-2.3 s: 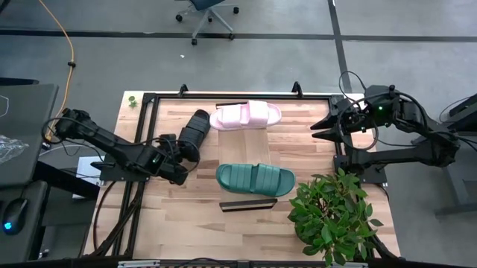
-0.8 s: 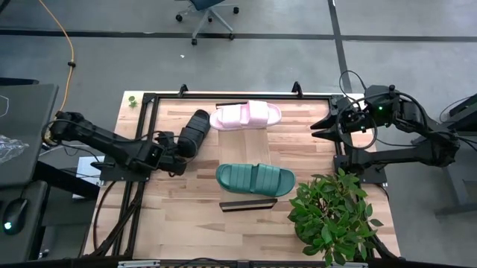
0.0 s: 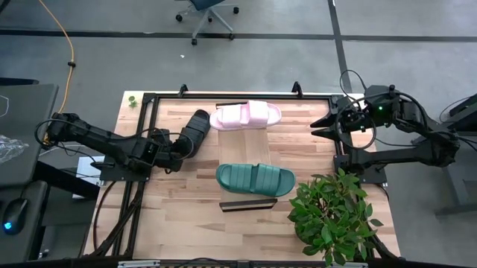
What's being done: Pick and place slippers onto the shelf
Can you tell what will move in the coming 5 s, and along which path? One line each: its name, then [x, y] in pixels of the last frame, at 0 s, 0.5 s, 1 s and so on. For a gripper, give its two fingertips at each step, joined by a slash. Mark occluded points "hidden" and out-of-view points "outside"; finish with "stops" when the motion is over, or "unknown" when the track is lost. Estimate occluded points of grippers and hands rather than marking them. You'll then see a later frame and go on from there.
robot's left gripper: [181, 143]/[186, 142] [189, 144]/[193, 143] [192, 147]/[196, 146] [191, 148]/[196, 147] [191, 146]/[195, 145] [190, 147]/[195, 145] [188, 143]/[192, 141] [186, 138]/[190, 135] [182, 133]/[186, 131] stops

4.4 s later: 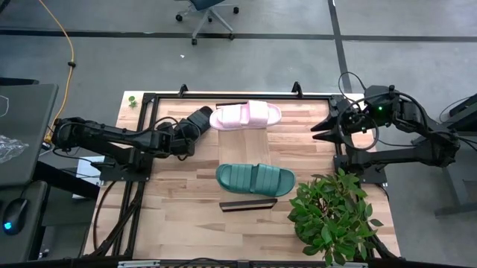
black slipper: [191, 129] [191, 128] [192, 127] [192, 126] [187, 126] [179, 125] [174, 122] [172, 117] [171, 110] [174, 99] [179, 95]
robot's left gripper: [182, 135]/[187, 132] [182, 134]/[186, 132] [185, 132]/[186, 132] [186, 132]/[186, 132] [184, 127]/[184, 127] [179, 121]/[179, 121] [177, 118]/[177, 118] [173, 114]/[173, 114] [170, 107]/[170, 107] [168, 101]/[168, 101] [170, 99]/[170, 99]
robot's right gripper: [313, 137]/[311, 131] [312, 135]/[311, 130] [312, 135]/[311, 129] [312, 135]/[311, 129] [312, 135]/[311, 129] [312, 135]/[311, 129] [312, 134]/[311, 128] [311, 132]/[311, 127] [311, 131]/[311, 125] [311, 128]/[310, 122] [310, 126]/[311, 120]

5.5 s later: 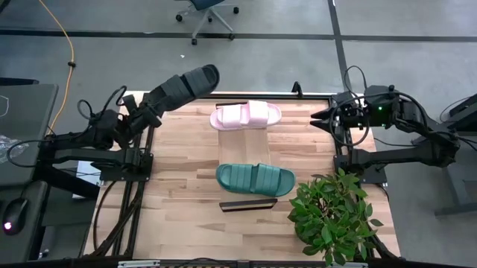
black slipper: [183, 89] [189, 96] [195, 102] [205, 111] [216, 119] [224, 125] [226, 127] [235, 133] [239, 137] [242, 138] [244, 141]
robot's left gripper: [170, 96]/[170, 96] [175, 101]/[175, 101] [178, 107]/[178, 107] [184, 115]/[184, 115] [194, 120]/[194, 120] [203, 124]/[203, 124] [205, 129]/[205, 129] [216, 135]/[216, 135] [221, 137]/[221, 137] [225, 139]/[225, 139] [228, 141]/[228, 141]
robot's right gripper: [310, 123]/[311, 117] [310, 119]/[311, 114] [310, 115]/[312, 110] [311, 113]/[313, 109] [311, 113]/[313, 108] [311, 113]/[313, 108] [311, 113]/[313, 108] [311, 113]/[313, 108] [310, 115]/[312, 110] stops

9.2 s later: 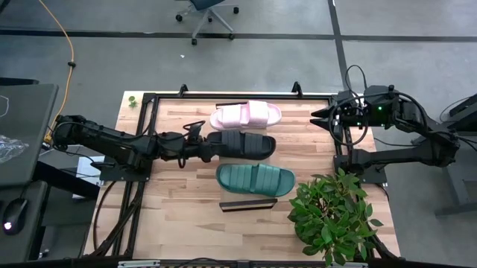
robot's left gripper: [225, 144]/[227, 146] [225, 144]/[227, 146] [220, 142]/[222, 144] [214, 137]/[215, 140] [201, 127]/[201, 131] [196, 126]/[196, 133] [180, 122]/[181, 127] [167, 129]/[167, 130] [171, 132]/[171, 132] [175, 140]/[175, 140] [177, 141]/[177, 141]
robot's right gripper: [310, 121]/[311, 116] [310, 121]/[311, 116] [310, 121]/[311, 116] [310, 122]/[311, 117] [318, 120]/[319, 115] [332, 112]/[332, 108] [339, 108]/[339, 103] [326, 114]/[326, 114] stops

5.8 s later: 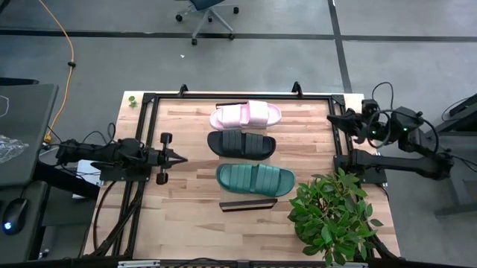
robot's right gripper: [326, 117]/[326, 117] [343, 118]/[343, 118] [340, 126]/[340, 126] [328, 132]/[328, 132] [316, 136]/[316, 136] [302, 143]/[302, 143] stops

